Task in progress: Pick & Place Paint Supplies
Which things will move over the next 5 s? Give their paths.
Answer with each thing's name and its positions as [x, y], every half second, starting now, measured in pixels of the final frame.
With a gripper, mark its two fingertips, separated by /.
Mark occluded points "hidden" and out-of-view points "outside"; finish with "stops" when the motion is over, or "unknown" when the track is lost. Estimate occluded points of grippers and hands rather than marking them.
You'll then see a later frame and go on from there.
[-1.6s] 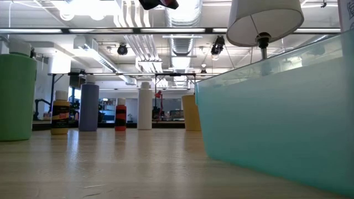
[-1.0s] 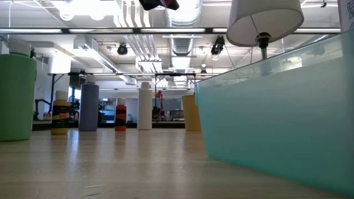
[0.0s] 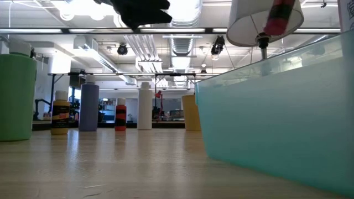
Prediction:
small dark red paint bottle: [281, 13] [301, 19] [319, 28] [329, 38] hidden hidden hidden hidden hidden hidden hidden
robot's left gripper: [169, 17]/[167, 3] outside outside [157, 10]/[160, 6] [156, 15]/[160, 11] [157, 14]/[160, 10] stops
robot's right gripper: outside outside/[307, 2] outside/[331, 7] [325, 27]/[329, 31] [328, 40]/[332, 44] [333, 60]/[336, 64] [339, 74]/[342, 78] [346, 80]/[347, 84] [348, 80]/[348, 84] [345, 72]/[346, 82] [316, 43]/[317, 56]

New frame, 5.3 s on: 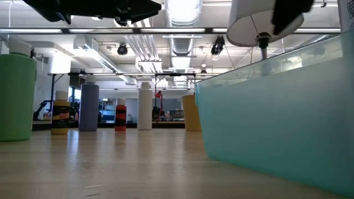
robot's left gripper: [158, 12]/[160, 7] [149, 10]/outside outside outside outside outside outside outside outside outside outside
robot's right gripper: [276, 24]/[277, 34] [232, 8]/[236, 8] [229, 15]/[234, 15] [228, 16]/[234, 17] [225, 19]/[232, 20] stops

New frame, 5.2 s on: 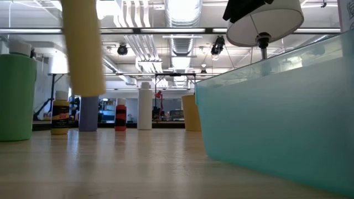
large pale yellow paint bottle: [82, 43] [165, 29] [189, 22] [199, 17] [209, 11] [217, 8] stops
robot's right gripper: [225, 19]/[231, 22] [241, 16]/[244, 18] [236, 20]/[244, 21] outside/[227, 3] [211, 1]/[220, 6] [205, 6]/[217, 10] [205, 10]/[215, 13] [206, 10]/[214, 13] stops

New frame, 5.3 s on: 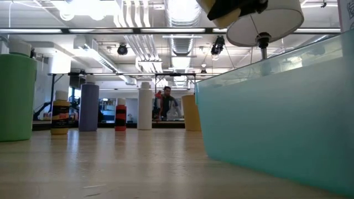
large pale yellow paint bottle: [218, 9] [215, 3] [210, 4] [209, 4] hidden hidden hidden hidden hidden hidden hidden
robot's right gripper: [210, 16]/[216, 20] outside outside/[193, 1] outside/[194, 2] outside outside outside outside outside stops

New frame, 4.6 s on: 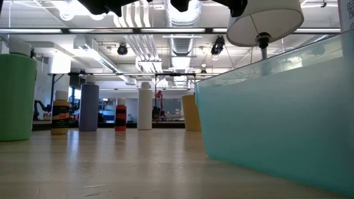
large pale yellow paint bottle: hidden hidden [204, 1] [200, 1] [167, 14] [173, 27] [179, 23] [182, 19] [182, 21] [181, 23] [183, 24]
robot's left gripper: outside outside outside outside [183, 3]/outside [182, 41]/[174, 27] [195, 24]/[189, 8] [197, 23]/[191, 8] [196, 25]/[190, 10] [194, 28]/[188, 13] [194, 28]/[188, 13]
robot's right gripper: outside outside outside outside/[196, 12] [220, 8]/[221, 31] outside outside outside outside outside outside

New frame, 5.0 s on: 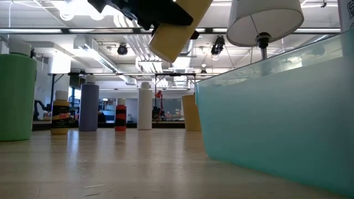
large pale yellow paint bottle: [183, 24] [182, 24] [185, 26] [230, 19] [272, 26] [305, 37] [314, 52] [324, 66] [327, 75] [324, 76] [324, 76]
robot's left gripper: [194, 28]/[188, 13] [194, 28]/[188, 13] [194, 32]/[188, 14] [174, 37]/[170, 26] [172, 23]/[170, 12] [165, 19]/[165, 9] [164, 22]/[165, 13] stops
robot's right gripper: outside outside outside outside outside outside outside [327, 10]/[318, 20] [327, 24]/[319, 33] [322, 26]/[314, 35] [327, 31]/[318, 40]

